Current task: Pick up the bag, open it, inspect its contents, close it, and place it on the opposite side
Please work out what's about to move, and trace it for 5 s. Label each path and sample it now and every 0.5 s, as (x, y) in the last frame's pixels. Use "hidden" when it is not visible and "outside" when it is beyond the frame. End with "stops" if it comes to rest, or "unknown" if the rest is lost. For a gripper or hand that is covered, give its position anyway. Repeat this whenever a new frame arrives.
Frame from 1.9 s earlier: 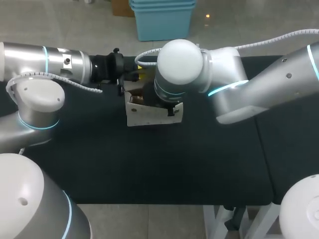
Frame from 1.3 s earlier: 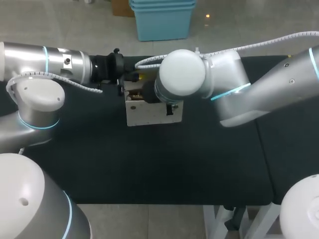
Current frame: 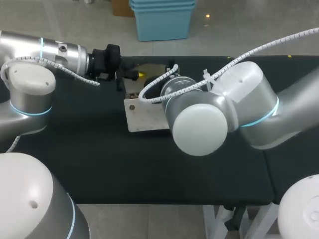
white flap handbag: (152, 101) (152, 102) (152, 104) (151, 105) (151, 106) (151, 107) stops
robot's left gripper: (143, 72) (148, 76) (148, 79) (146, 83) (146, 84) (146, 85) (146, 85) (146, 86) (146, 86) (146, 94) (144, 92)
robot's right gripper: (169, 75) (172, 85) (171, 95) (167, 103) (167, 110) (164, 119) stops

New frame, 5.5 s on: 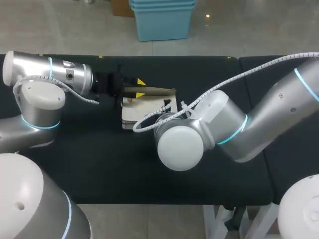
robot's left gripper: (141, 88) (140, 86) (139, 98) (137, 103) (137, 105) (137, 105) (137, 101) (136, 109) (135, 105) (136, 103) (136, 106)

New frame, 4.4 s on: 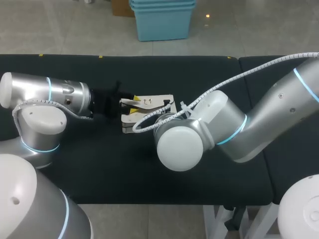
robot's left gripper: (136, 104) (136, 105) (134, 106) (136, 109) (136, 108) (136, 107) (136, 109) (134, 103) (132, 97) (128, 93) (123, 92)
robot's right gripper: (165, 118) (165, 117) (164, 117) (165, 118) (165, 118) (165, 117) (165, 117) (165, 117) (164, 115) (164, 107) (170, 102)

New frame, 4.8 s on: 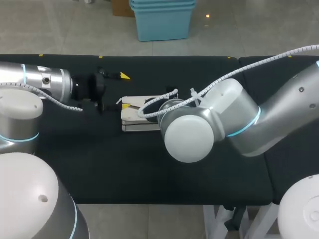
robot's left gripper: (126, 91) (120, 92) (118, 91) (118, 91) (124, 86) (119, 89) (117, 91) (116, 97) (117, 102) (119, 104) (122, 106)
robot's right gripper: (167, 102) (172, 98) (178, 92) (181, 86) (181, 83) (186, 81) (187, 79) (181, 81) (184, 87) (180, 98) (173, 103)

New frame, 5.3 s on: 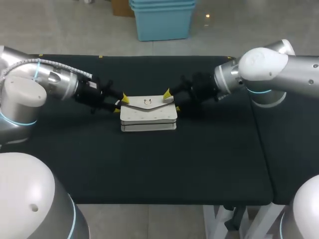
white flap handbag: (149, 114) (147, 114) (147, 114) (147, 114) (146, 114) (148, 113) (150, 113) (148, 112) (139, 109) (128, 105) (123, 102)
robot's left gripper: (123, 105) (123, 106) (124, 105) (123, 108) (122, 105) (120, 106) (122, 108) (124, 110) (113, 104) (105, 100) (100, 96)
robot's right gripper: (170, 103) (169, 108) (170, 106) (169, 109) (172, 103) (182, 94) (195, 91) (205, 89) (219, 83) (219, 83) (230, 82)

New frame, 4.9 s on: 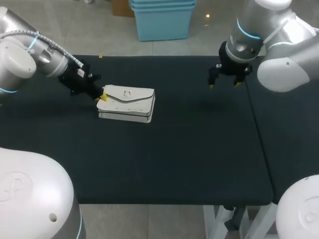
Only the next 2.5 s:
white flap handbag: (126, 104) (113, 96) (98, 88) (83, 77) (71, 72) (68, 70)
robot's left gripper: (103, 97) (90, 90) (76, 83) (60, 73) (48, 68) (46, 65)
robot's right gripper: (225, 84) (238, 72) (248, 66) (256, 64) (262, 65) (263, 64)

